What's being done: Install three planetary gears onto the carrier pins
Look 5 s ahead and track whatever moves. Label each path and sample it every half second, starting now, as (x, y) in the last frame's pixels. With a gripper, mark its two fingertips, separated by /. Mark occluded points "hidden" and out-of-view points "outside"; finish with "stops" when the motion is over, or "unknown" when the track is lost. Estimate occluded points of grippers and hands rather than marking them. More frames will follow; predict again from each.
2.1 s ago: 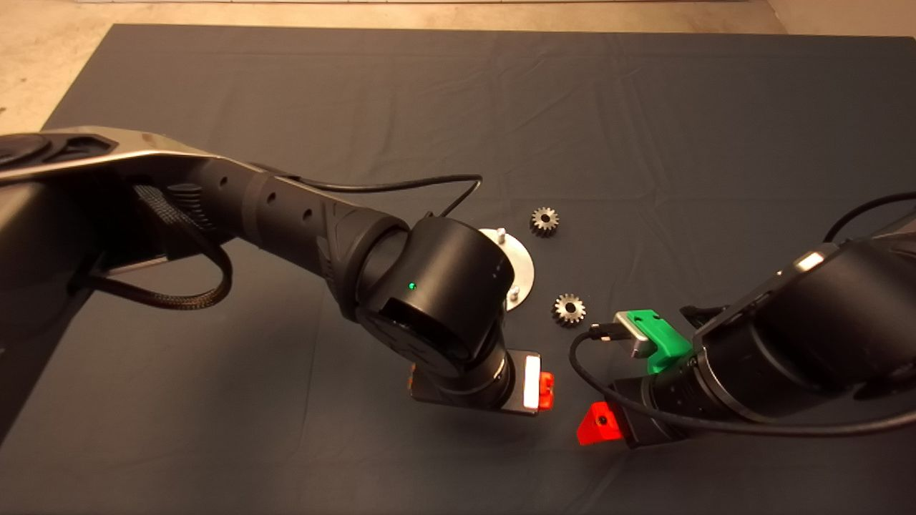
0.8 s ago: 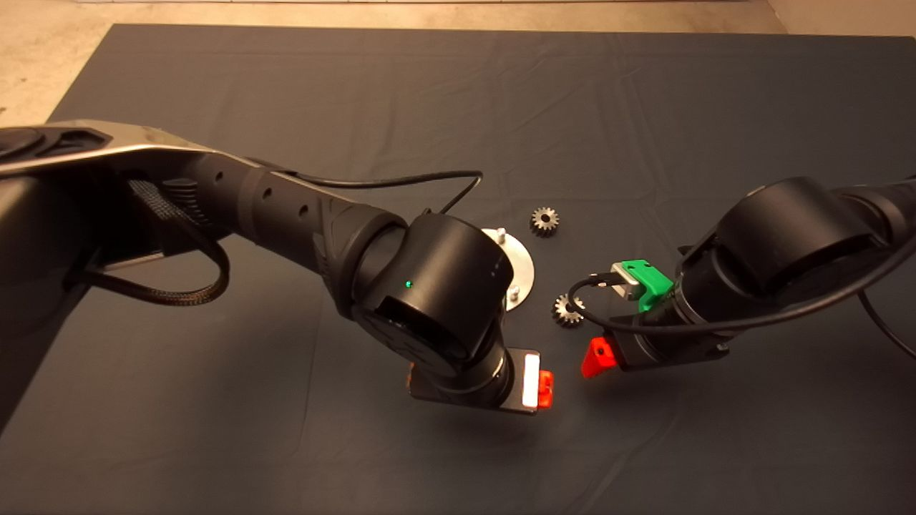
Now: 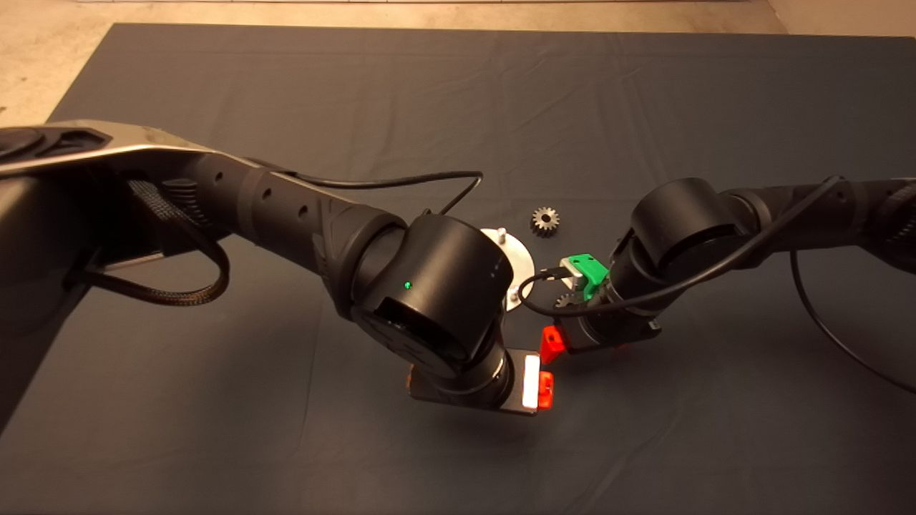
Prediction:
robot's right gripper: (548, 359)/(611, 347) (543, 346)/(604, 333) (545, 334)/(604, 321) (546, 325)/(603, 310) (546, 323)/(600, 308) (537, 319)/(584, 302) (539, 316)/(582, 300) (541, 312)/(583, 297) (541, 313)/(582, 299) (540, 321)/(582, 308) (541, 323)/(580, 310)

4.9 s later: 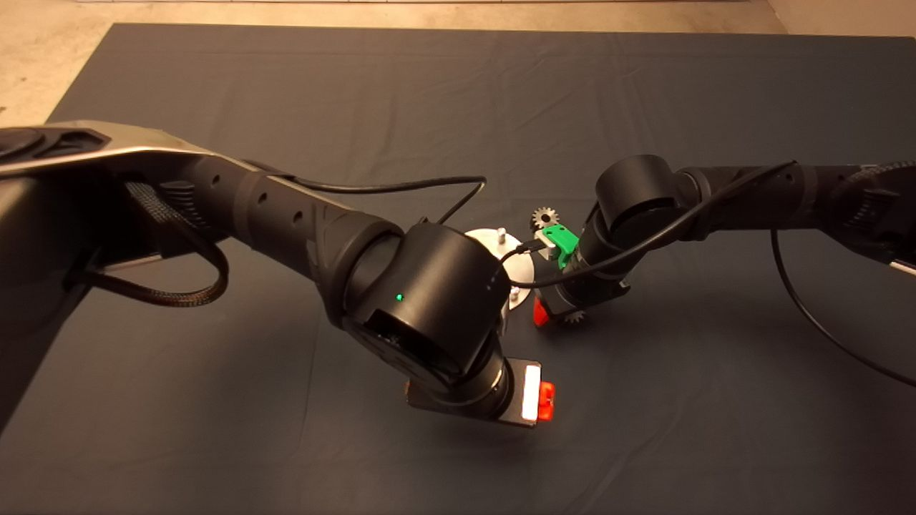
robot's left gripper: (447, 404)/(534, 415) (443, 410)/(531, 422) (426, 410)/(512, 421) (422, 411)/(509, 422) stops
robot's right gripper: (541, 322)/(580, 309) (541, 324)/(580, 310) (548, 322)/(587, 309) (554, 320)/(588, 310) (556, 320)/(584, 311) (558, 321)/(582, 312) (559, 320)/(584, 312) (561, 319)/(584, 311) (562, 319)/(583, 311) (562, 319)/(583, 311) (565, 301)/(586, 293)

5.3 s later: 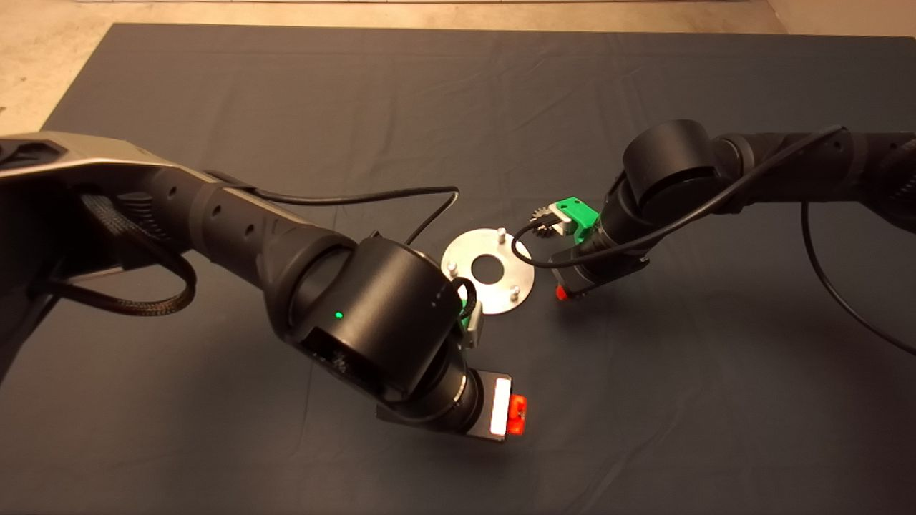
small silver gear: (578, 288) (562, 287) (544, 284) (530, 279) (525, 279) (519, 282) stops
robot's right gripper: (564, 296)/(586, 288) (551, 293)/(573, 285) (532, 292)/(554, 283) (519, 286)/(541, 277) (516, 283)/(537, 274) (508, 285)/(529, 276) (506, 285)/(527, 276) (505, 286)/(527, 277) (504, 287)/(525, 278) stops

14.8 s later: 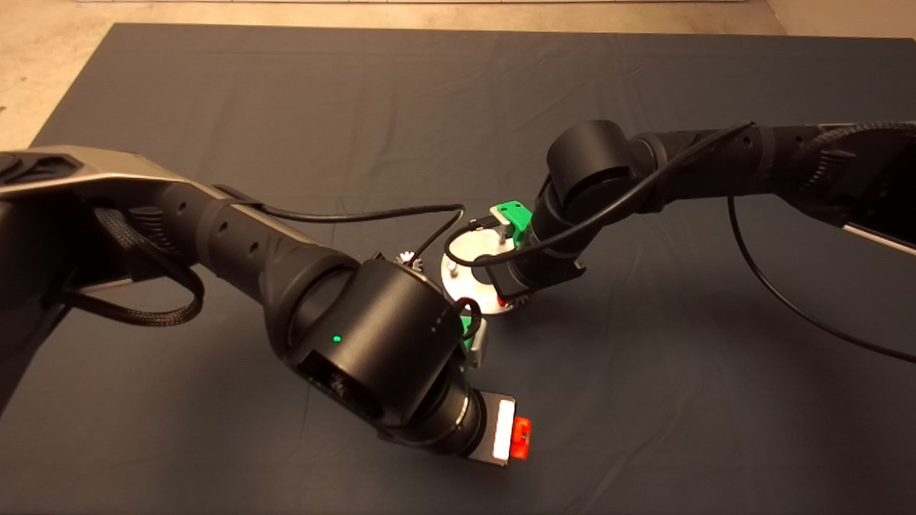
robot's left gripper: (425, 437)/(513, 451) (425, 437)/(513, 452) (425, 439)/(514, 453) (425, 439)/(514, 453) (425, 443)/(514, 457) (425, 443)/(514, 457) (425, 443)/(514, 458) (425, 447)/(514, 461) (430, 449)/(519, 465) stops
robot's right gripper: (507, 300)/(529, 293) (509, 294)/(531, 287) (520, 291)/(542, 285) (516, 292)/(539, 285) (511, 280)/(538, 271) (515, 247)/(552, 235) (548, 224)/(587, 216) (556, 206)/(597, 200) (541, 208)/(581, 201) (537, 220)/(582, 212) (541, 218)/(586, 211)

